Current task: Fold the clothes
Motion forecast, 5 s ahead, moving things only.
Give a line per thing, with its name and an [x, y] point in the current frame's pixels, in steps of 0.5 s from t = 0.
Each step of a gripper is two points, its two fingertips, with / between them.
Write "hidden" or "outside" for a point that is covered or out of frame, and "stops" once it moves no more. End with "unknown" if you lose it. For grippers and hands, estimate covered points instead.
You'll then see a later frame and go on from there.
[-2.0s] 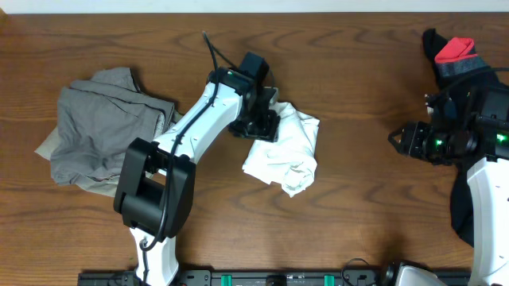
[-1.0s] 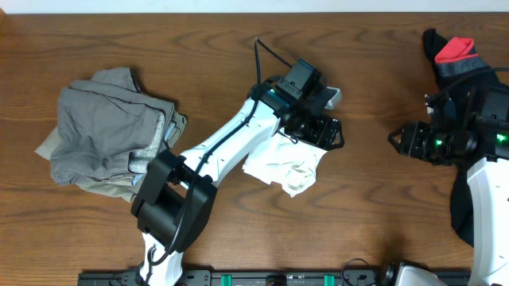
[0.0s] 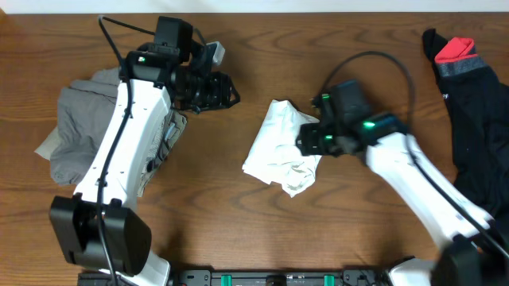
white garment: [285, 148] [285, 148] [289, 148] [293, 149] [293, 149] [293, 149] [294, 149] [294, 151] stops
robot's left gripper: [223, 101]/[239, 99] [210, 105]/[227, 105] [208, 105]/[226, 105] [207, 109]/[225, 109] [207, 115]/[225, 116] [225, 137]/[242, 140] [248, 157]/[267, 164] [256, 173]/[261, 175] [234, 161]/[256, 167] [249, 132]/[278, 139] [260, 138]/[284, 143]
robot's right gripper: [295, 142]/[317, 142] [302, 147]/[302, 147] [334, 127]/[344, 129] [331, 112]/[342, 113] [316, 132]/[321, 131] [314, 148]/[328, 148] [300, 180]/[310, 179] [319, 198]/[324, 198] [334, 193]/[354, 196] [330, 162]/[354, 166] [331, 164]/[354, 167]

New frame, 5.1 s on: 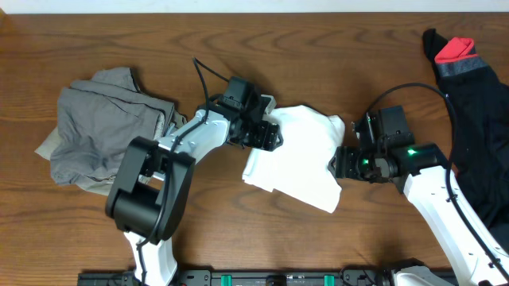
white garment: [296, 154] [287, 156] [180, 86] [127, 109] [123, 112] stops
robot's left gripper: [264, 139]/[282, 143] [270, 141]/[271, 141] [153, 77]/[155, 77] [92, 125]/[94, 123] [75, 131]/[94, 108] [161, 106]/[202, 121] [155, 126]/[204, 143] stops
robot's right gripper: [331, 164]/[354, 167] [331, 164]/[354, 167] [332, 164]/[353, 167] [331, 167]/[352, 170] [329, 165]/[351, 169] [343, 113]/[374, 110] [358, 132]/[404, 121] [357, 141]/[402, 130] [357, 146]/[402, 138] [379, 146]/[431, 136] [384, 181]/[433, 178]

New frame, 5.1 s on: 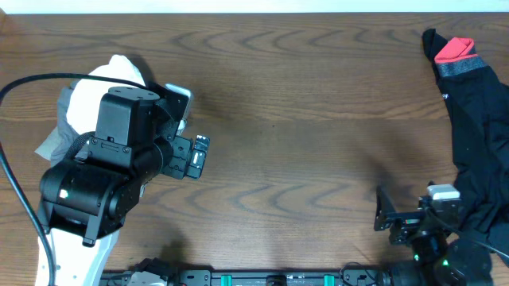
robot's right gripper: [380, 185]/[427, 182] [369, 183]/[412, 181] [362, 179]/[404, 176] [359, 178]/[400, 174] stops

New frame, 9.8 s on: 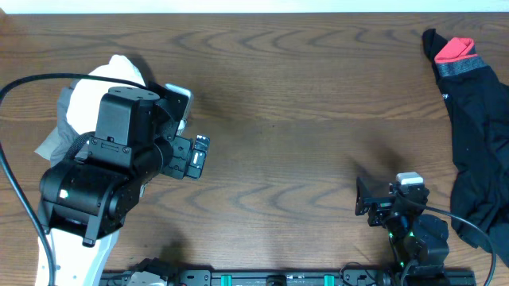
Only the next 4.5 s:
robot's left gripper: [156, 125]/[204, 141] [156, 125]/[204, 141] [156, 125]/[204, 141] [153, 126]/[201, 143] [105, 150]/[161, 155] [134, 162]/[182, 169] [141, 159]/[187, 166] [143, 148]/[189, 156] [153, 158]/[195, 165] [153, 158]/[194, 165]

